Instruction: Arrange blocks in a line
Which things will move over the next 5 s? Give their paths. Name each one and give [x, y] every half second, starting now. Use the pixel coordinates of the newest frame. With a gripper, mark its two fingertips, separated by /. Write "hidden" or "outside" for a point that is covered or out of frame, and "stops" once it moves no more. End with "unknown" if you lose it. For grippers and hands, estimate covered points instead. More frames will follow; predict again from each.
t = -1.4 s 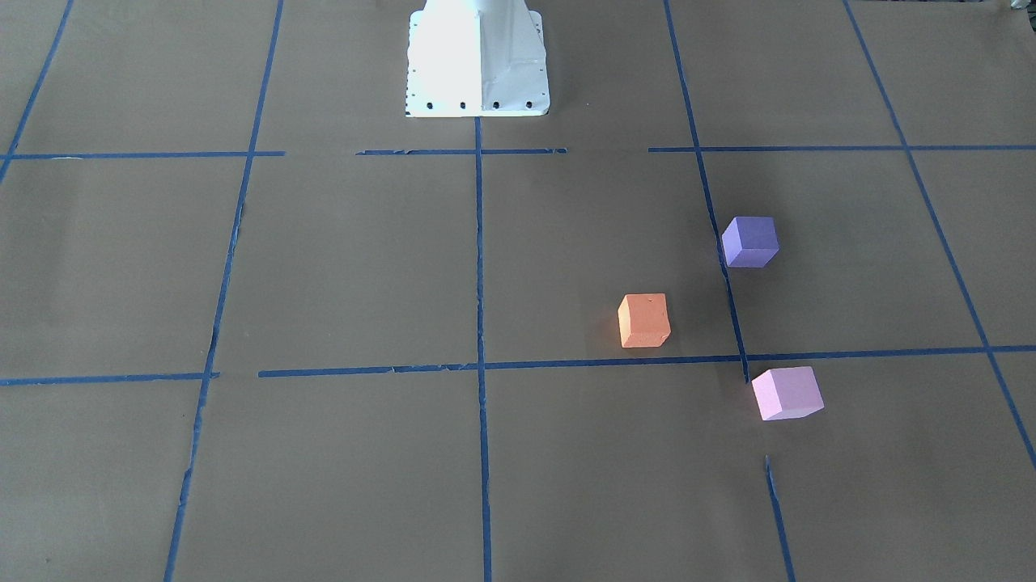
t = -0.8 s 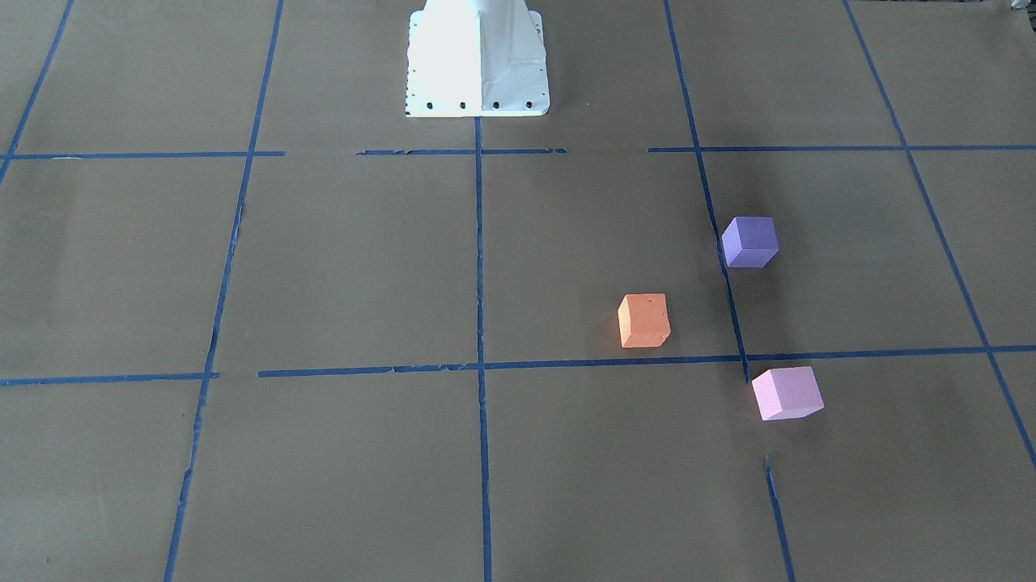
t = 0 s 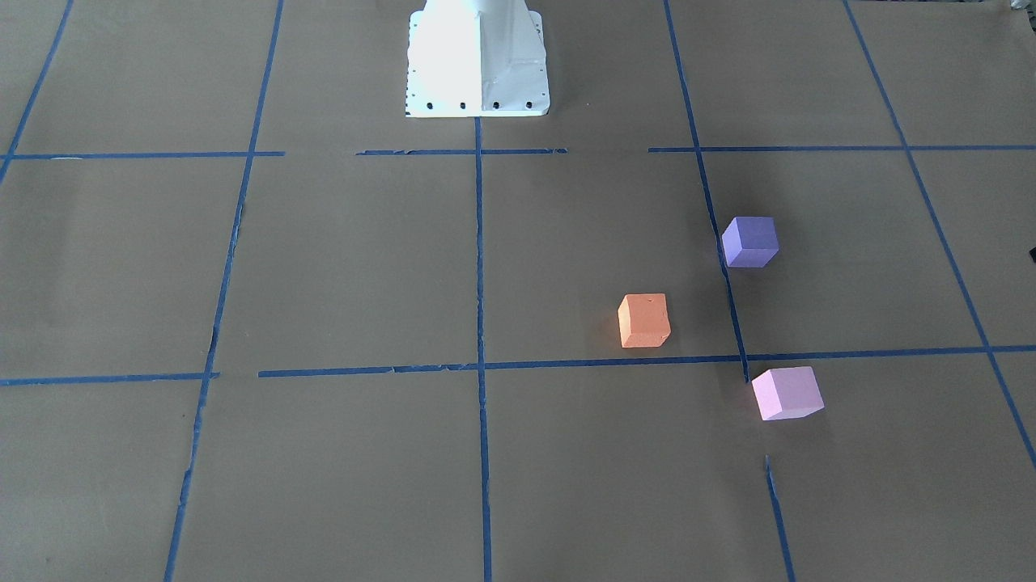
orange block: [643, 320] [643, 320] [643, 320] [643, 320] [641, 321] [638, 321] [662, 320] [712, 317] [762, 314] [783, 313] [774, 314]
robot's left gripper: outside/[1029, 265] [822, 334]/[759, 322] [696, 321]/[635, 314] [676, 313]/[618, 312] [663, 321]/[608, 320] [645, 322]/[608, 321] [695, 313]/[656, 311] [792, 286]/[754, 285] [790, 311]/[755, 308] [769, 320]/[736, 319] [763, 318]/[730, 317]

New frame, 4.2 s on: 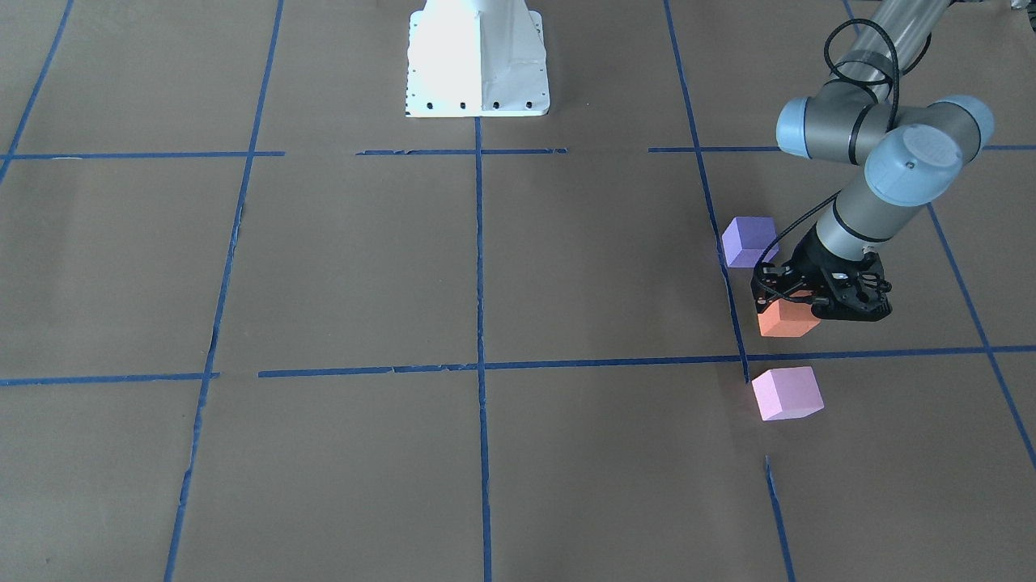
orange block: [787, 312] [778, 313] [770, 314] stops
robot's left gripper: [782, 320]/[748, 318] [764, 319]/[731, 317] [764, 317]/[732, 316] [777, 313]/[725, 311] [799, 298]/[745, 292] [904, 284]/[837, 282] outside/[987, 277] outside outside outside outside

